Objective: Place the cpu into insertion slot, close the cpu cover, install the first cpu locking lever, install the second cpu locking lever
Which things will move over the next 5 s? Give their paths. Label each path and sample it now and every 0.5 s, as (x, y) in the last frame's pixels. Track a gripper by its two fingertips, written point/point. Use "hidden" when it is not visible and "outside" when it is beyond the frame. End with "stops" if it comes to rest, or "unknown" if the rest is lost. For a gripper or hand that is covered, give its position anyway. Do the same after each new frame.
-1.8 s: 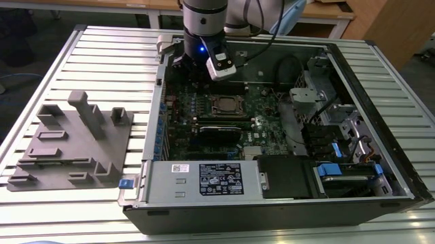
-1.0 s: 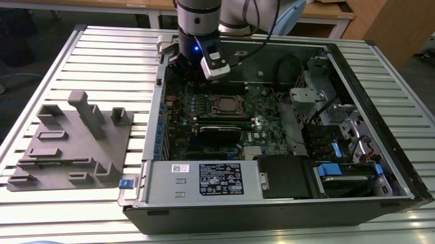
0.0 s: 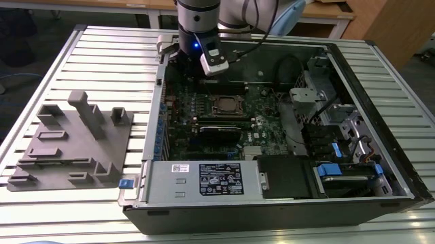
metal cpu locking lever: (207, 87) (207, 87) (207, 87) (207, 87) (207, 87) (207, 87) (207, 87) (209, 87) (211, 86) (215, 86) (224, 89)
gripper: (199, 93)/(198, 93) (198, 91)/(198, 91) (198, 90)/(198, 90) (198, 89)/(198, 89) (198, 87)/(198, 87) (198, 86)/(198, 86) (200, 86)/(199, 86) (202, 86)/(202, 86) (207, 86)/(207, 86) (212, 86)/(211, 86) (214, 86)/(214, 86)

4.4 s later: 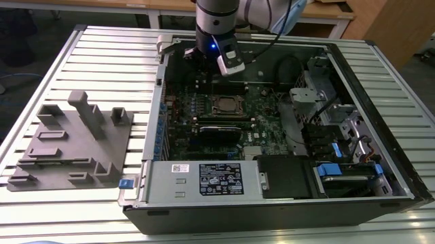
metal cpu locking lever: (213, 85) (222, 89) stops

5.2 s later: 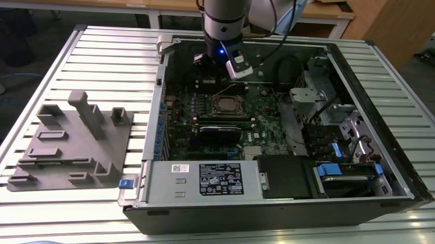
gripper: (220, 89)/(219, 89) (222, 89)/(222, 89) (225, 89)/(225, 89) (226, 90)/(226, 90) (227, 90)/(226, 90) (227, 91)/(226, 91) (227, 91)/(227, 91) (228, 91)/(228, 91) (228, 92)/(228, 92) stops

